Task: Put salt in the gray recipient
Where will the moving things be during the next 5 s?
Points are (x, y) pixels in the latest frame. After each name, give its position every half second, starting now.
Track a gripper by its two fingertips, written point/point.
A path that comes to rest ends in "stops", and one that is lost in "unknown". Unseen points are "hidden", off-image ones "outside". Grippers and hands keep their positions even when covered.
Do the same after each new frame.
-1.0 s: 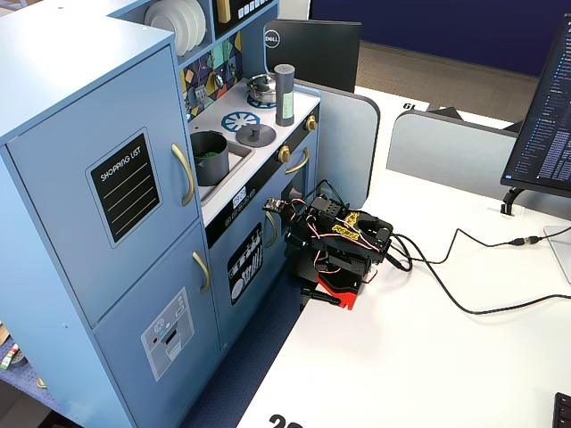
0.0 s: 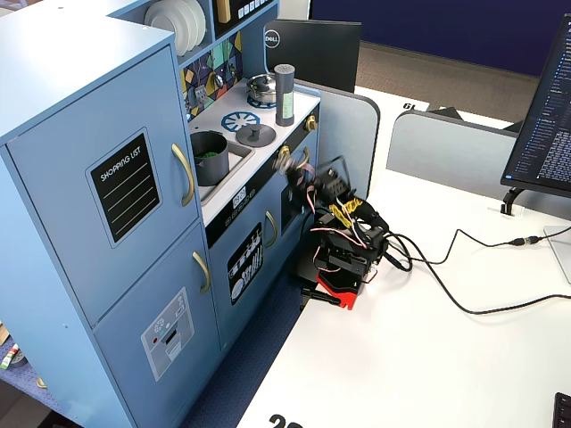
gray salt shaker: (285, 95) (285, 95) (285, 95) (285, 95) (281, 94) (264, 94) (232, 99) (206, 113) (204, 115) stops
black robot gripper: (287, 210)/(295, 211) (280, 162)/(295, 163) (274, 114)/(295, 115) (267, 98)/(292, 98) (262, 91)/(286, 90) (252, 84)/(268, 92) (226, 81)/(230, 105) (190, 96)/(193, 124) (192, 97)/(189, 124) stops

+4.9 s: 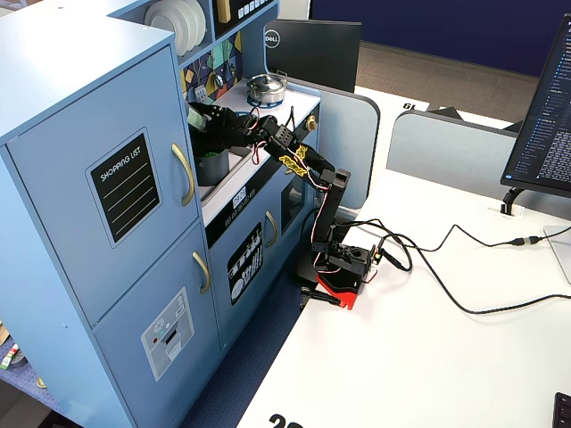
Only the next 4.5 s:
gray salt shaker: (202, 122) (211, 109) (281, 77) (290, 81) (287, 91) (286, 95) stops
black robot gripper: (191, 103)/(188, 130) (200, 90)/(202, 119) (269, 71)/(290, 73) (275, 75)/(296, 77) (274, 86)/(294, 86) (271, 89)/(294, 91) (278, 96)/(296, 97) (284, 134)/(296, 134) (285, 188)/(294, 190) (285, 243)/(291, 246)

